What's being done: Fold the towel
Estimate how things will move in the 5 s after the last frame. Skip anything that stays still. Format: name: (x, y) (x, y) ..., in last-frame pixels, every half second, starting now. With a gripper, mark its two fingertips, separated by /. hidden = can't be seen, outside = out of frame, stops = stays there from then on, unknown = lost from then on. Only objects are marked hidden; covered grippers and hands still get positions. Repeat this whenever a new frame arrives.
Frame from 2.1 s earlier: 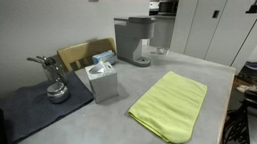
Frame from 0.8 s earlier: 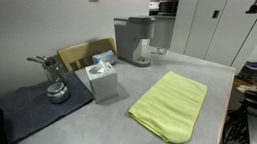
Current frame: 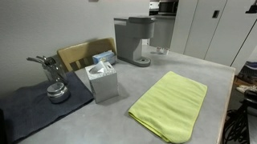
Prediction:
gripper: outside (193, 26)/(197, 23) (190, 27)/(193, 25) (188, 32)/(189, 28) (177, 53)/(174, 54) (162, 68)/(150, 74) (160, 69)/(148, 76) (160, 69)/(148, 76) (161, 75)/(149, 83) (163, 88)/(152, 99) (163, 91)/(152, 103)

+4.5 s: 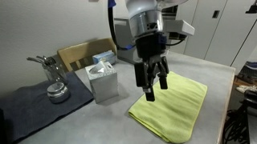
gripper: (163, 89)/(152, 100) (163, 91)/(152, 103) (163, 97)/(152, 110) (161, 103)/(150, 118) (157, 108)/(145, 123) (154, 108)/(143, 123) (155, 111)/(144, 127) (156, 111)/(144, 127) (150, 110)/(139, 124) (148, 115)/(136, 130) (150, 113)/(137, 130)

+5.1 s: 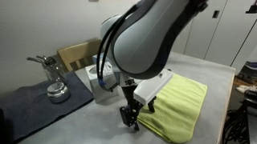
gripper: (151, 112)/(137, 129) (154, 107)/(140, 126) (155, 105)/(143, 126) (156, 106)/(146, 127) (157, 107)/(146, 128) (157, 108)/(146, 128) (156, 110)/(147, 127) (154, 116)/(150, 123) (152, 118)/(152, 119) (152, 116)/(152, 118) (152, 114)/(152, 115)

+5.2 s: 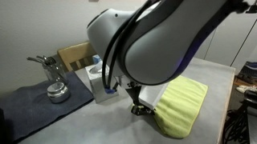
yellow-green towel: (173, 103) (176, 101) (177, 98) (178, 97) (179, 96) (180, 94) (182, 92) (184, 89) (186, 86) stops
gripper: (153, 112)/(152, 113) (155, 105)/(155, 106) (158, 100)/(158, 101) (164, 95)/(164, 96) (170, 88)/(170, 89) (175, 82)/(175, 83) (180, 76)/(179, 77) (183, 72)/(182, 73) (186, 68)/(186, 68) (186, 67)/(186, 67) (182, 73)/(182, 74)

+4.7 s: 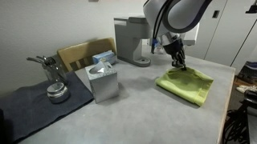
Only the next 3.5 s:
gripper: (184, 69)/(184, 70) (182, 75)/(182, 75) (184, 74)/(184, 74) (187, 72)/(187, 73) (184, 72)/(184, 79) (179, 70)/(180, 82) (174, 71)/(179, 87) (169, 81)/(174, 101)

